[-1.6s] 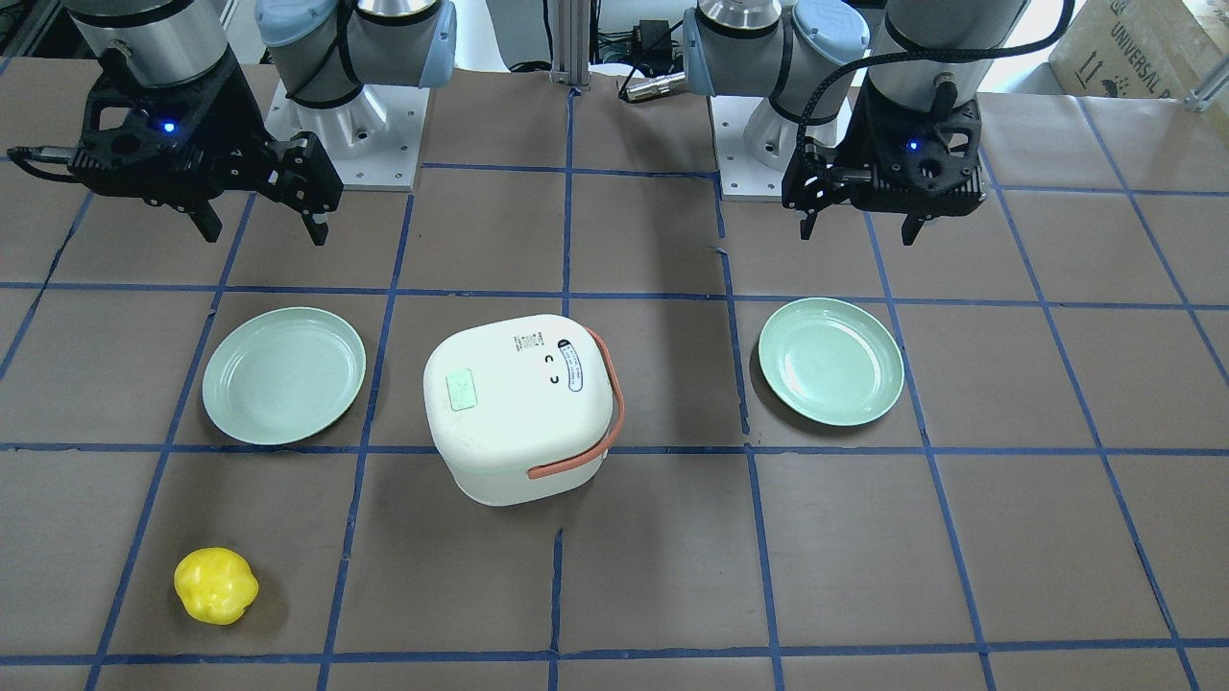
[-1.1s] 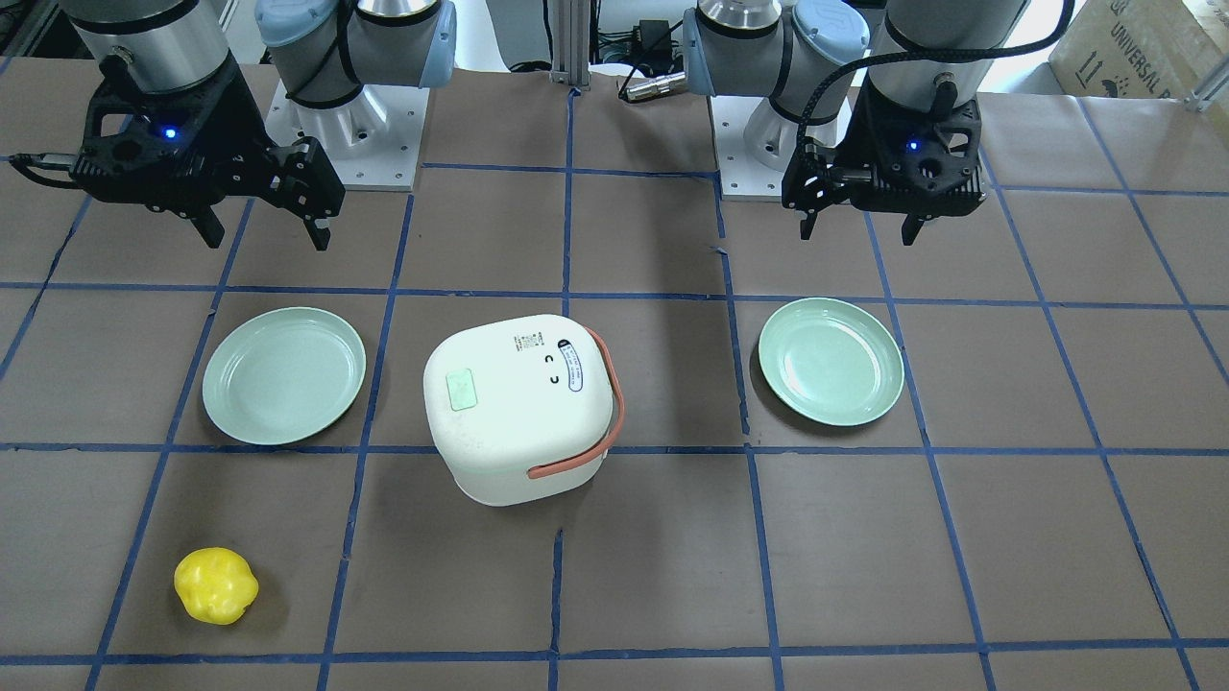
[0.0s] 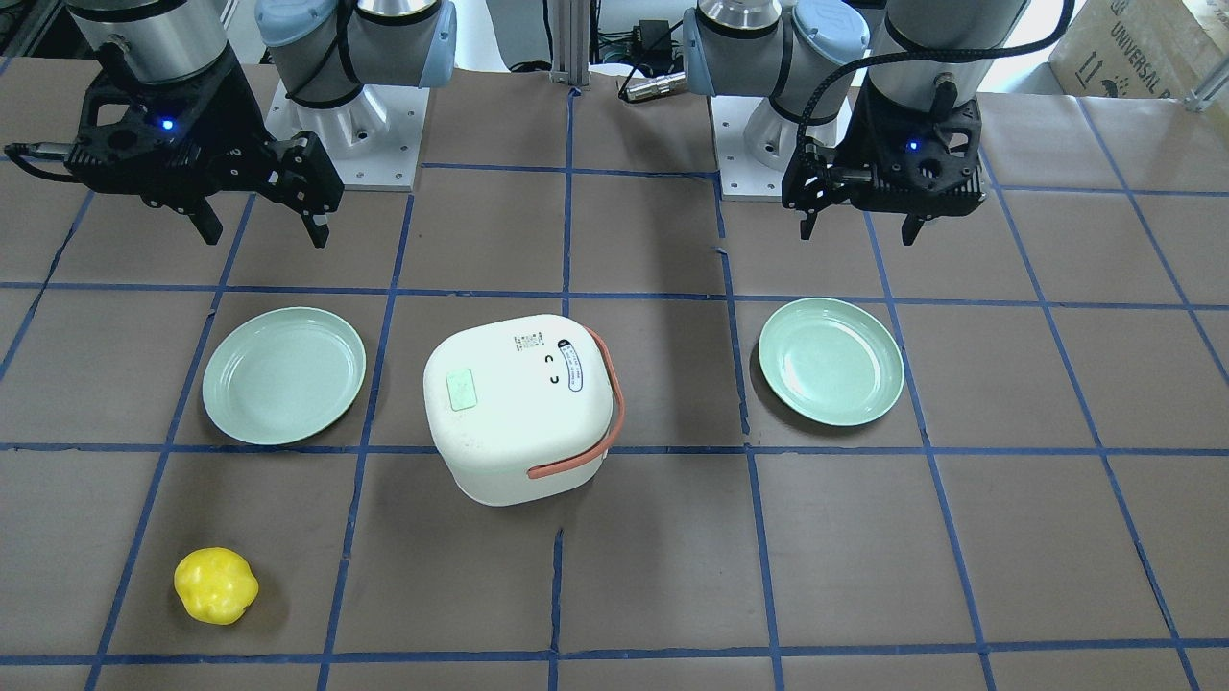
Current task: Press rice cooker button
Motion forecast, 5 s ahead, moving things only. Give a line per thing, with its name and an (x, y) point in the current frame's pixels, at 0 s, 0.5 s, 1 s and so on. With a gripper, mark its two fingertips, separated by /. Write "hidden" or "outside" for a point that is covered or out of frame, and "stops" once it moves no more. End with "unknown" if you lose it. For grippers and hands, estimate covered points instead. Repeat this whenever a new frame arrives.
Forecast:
robot's right gripper: (319, 243)/(220, 239) (310, 249)/(260, 249) (303, 267)/(302, 267) (380, 303)/(380, 303) (402, 341)/(402, 341) (441, 371)/(441, 371) (469, 395)/(469, 395) (467, 392)/(467, 392) stops

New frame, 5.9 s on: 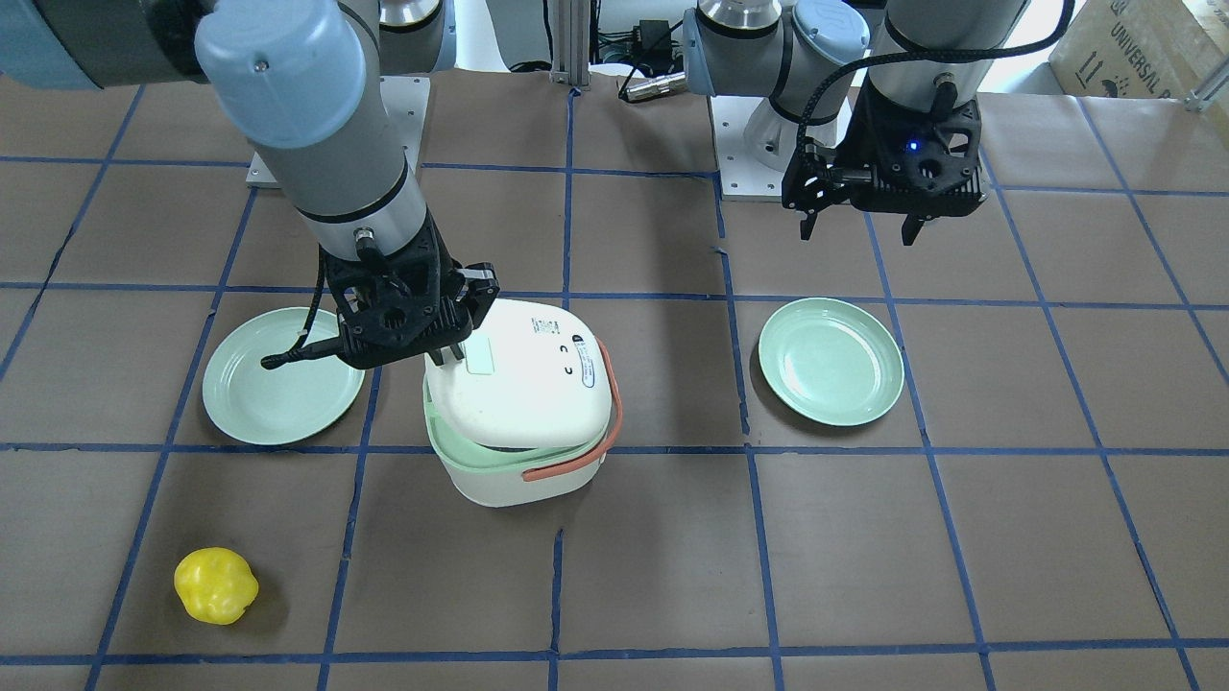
robot's right gripper: (452, 353)/(442, 356) (425, 339)/(325, 357) (355, 352)/(239, 365) (351, 341)/(243, 351) (333, 291)/(229, 300) (311, 264)/(207, 274) (320, 253)/(220, 266) (325, 249)/(225, 259) stops

